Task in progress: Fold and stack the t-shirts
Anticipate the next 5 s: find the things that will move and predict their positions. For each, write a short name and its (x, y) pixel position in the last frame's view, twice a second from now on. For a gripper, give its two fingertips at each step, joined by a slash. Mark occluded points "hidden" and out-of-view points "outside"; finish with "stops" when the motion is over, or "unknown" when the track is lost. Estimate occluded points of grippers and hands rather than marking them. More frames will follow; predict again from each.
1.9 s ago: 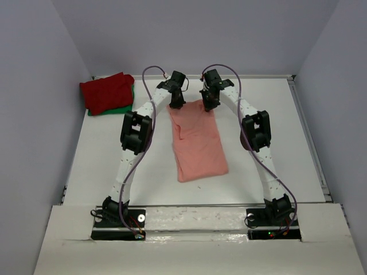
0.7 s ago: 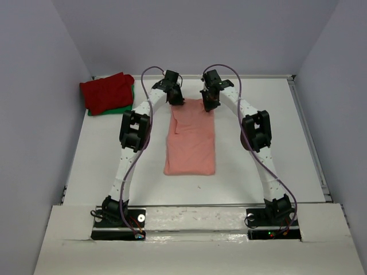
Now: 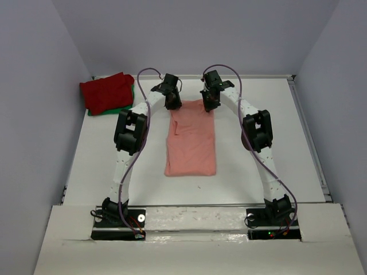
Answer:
robot's left gripper: (174, 108)/(179, 107) (170, 102)/(183, 99) (171, 97)/(185, 94) (172, 97)/(187, 94) (158, 139)/(174, 135) (156, 140)/(172, 136) (169, 128)/(169, 128) (175, 132)/(175, 132) (177, 132)/(177, 132) (175, 136)/(175, 136) (175, 137)/(175, 137)
robot's right gripper: (208, 111)/(208, 111) (209, 110)/(209, 110) (207, 106)/(209, 106) (211, 109)/(216, 108) (219, 152)/(225, 151) (216, 149)/(223, 148) (214, 134)/(214, 134) (210, 135)/(210, 135) (209, 136)/(209, 136) stops

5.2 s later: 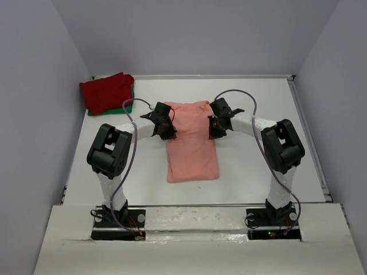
robot's left gripper: (175, 137)/(175, 137) (169, 138)/(169, 138) (167, 129)/(167, 129) (159, 144)/(171, 140) (163, 172)/(174, 167) (162, 175)/(173, 170) (165, 174)/(176, 169) (166, 173)/(176, 169) (168, 175)/(176, 172) (174, 175)/(180, 172) (176, 175)/(176, 175)
robot's right gripper: (210, 139)/(210, 139) (211, 140)/(211, 140) (214, 128)/(214, 127) (218, 149)/(226, 148) (218, 176)/(225, 178) (217, 179)/(224, 181) (213, 176)/(221, 177) (213, 174)/(219, 175) (213, 173)/(220, 174) (213, 173)/(220, 174) (215, 175)/(215, 175)

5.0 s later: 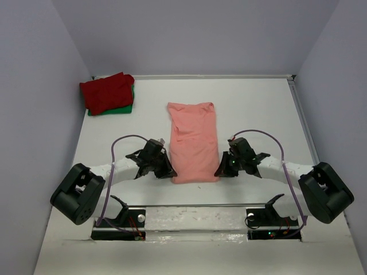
pink t-shirt: (194, 144) (193, 146) (192, 147) (194, 152) (194, 148) (193, 132) (191, 113) (192, 117) (192, 139) (189, 131) (188, 123)
robot's left gripper: (176, 175)/(176, 175) (176, 175)/(176, 175) (172, 178)/(172, 178) (172, 182)/(172, 182) (173, 176)/(173, 176) (181, 148)/(181, 148) (176, 123)/(176, 123) (178, 135)/(178, 135) (177, 157)/(177, 157) (175, 144)/(175, 144) (168, 117)/(168, 117)
robot's right gripper: (215, 175)/(215, 175) (214, 175)/(214, 175) (216, 174)/(216, 174) (218, 179)/(218, 179) (218, 174)/(218, 174) (213, 141)/(213, 141) (213, 117)/(213, 117) (217, 126)/(217, 126) (220, 147)/(220, 147) (213, 131)/(213, 131) (203, 101)/(203, 101)

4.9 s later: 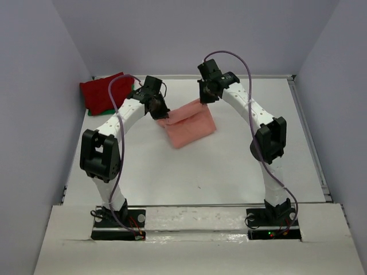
pink t-shirt: (188, 123) (188, 124) (187, 123) (187, 123) (187, 123) (187, 123) (187, 123) (186, 123) (190, 128) (198, 151) (200, 163)
robot's left gripper: (168, 117)/(168, 117) (168, 120)/(168, 120) (157, 121)/(173, 115) (158, 113)/(174, 108) (185, 131)/(185, 131) (190, 129)/(190, 129) (187, 130)/(187, 130) (177, 129)/(177, 129) (179, 133)/(179, 133) (188, 159)/(188, 159) (190, 162)/(190, 162)
robot's right gripper: (204, 102)/(204, 102) (197, 115)/(205, 113) (198, 110)/(207, 107) (210, 101)/(210, 101) (209, 121)/(209, 121) (202, 116)/(202, 116) (200, 122)/(200, 122) (200, 123)/(200, 123) (203, 131)/(203, 131) (211, 151)/(211, 151) (205, 172)/(205, 172)

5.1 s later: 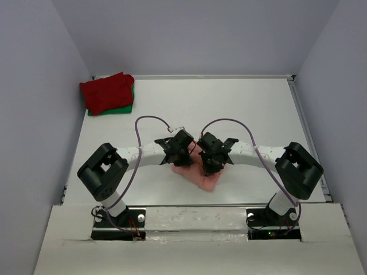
robot's left gripper: (189, 163)/(189, 163) (183, 174)/(183, 174) (182, 164)/(182, 164) (173, 166)/(178, 165) (165, 162)/(170, 161) (163, 160)/(168, 159) (163, 162)/(168, 160) (164, 162)/(168, 161) (160, 161)/(165, 160) (167, 161)/(171, 161) (174, 152)/(178, 151)
robot's right gripper: (206, 175)/(206, 175) (209, 171)/(209, 171) (207, 166)/(212, 164) (216, 169)/(224, 168) (215, 164)/(221, 163) (215, 162)/(215, 162) (213, 149)/(213, 149) (205, 138)/(205, 138) (205, 137)/(205, 137) (204, 140)/(204, 140) (205, 138)/(206, 138)

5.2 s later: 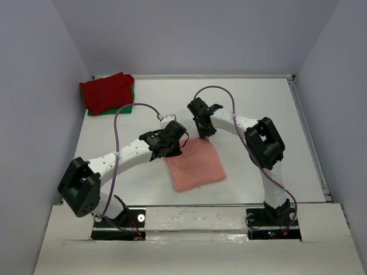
pink t-shirt: (195, 163) (194, 163) (194, 163) (194, 162) (192, 158) (189, 153) stops
robot's left gripper: (174, 152)/(178, 151) (178, 152)/(181, 151) (177, 150)/(180, 149) (177, 151)/(180, 151) (180, 144)/(183, 144) (179, 138)/(182, 137) (178, 137)/(182, 137) (174, 138)/(181, 136) (161, 131)/(175, 127) (151, 138)/(168, 134) (153, 146)/(167, 138)
robot's right gripper: (205, 136)/(209, 135) (209, 118)/(209, 118) (212, 141)/(212, 141) (212, 153)/(212, 153) (211, 157)/(211, 157) (207, 152)/(207, 152) (204, 149)/(204, 149) (205, 150)/(205, 150) (207, 149)/(207, 149) (214, 137)/(214, 137) (224, 143)/(224, 143)

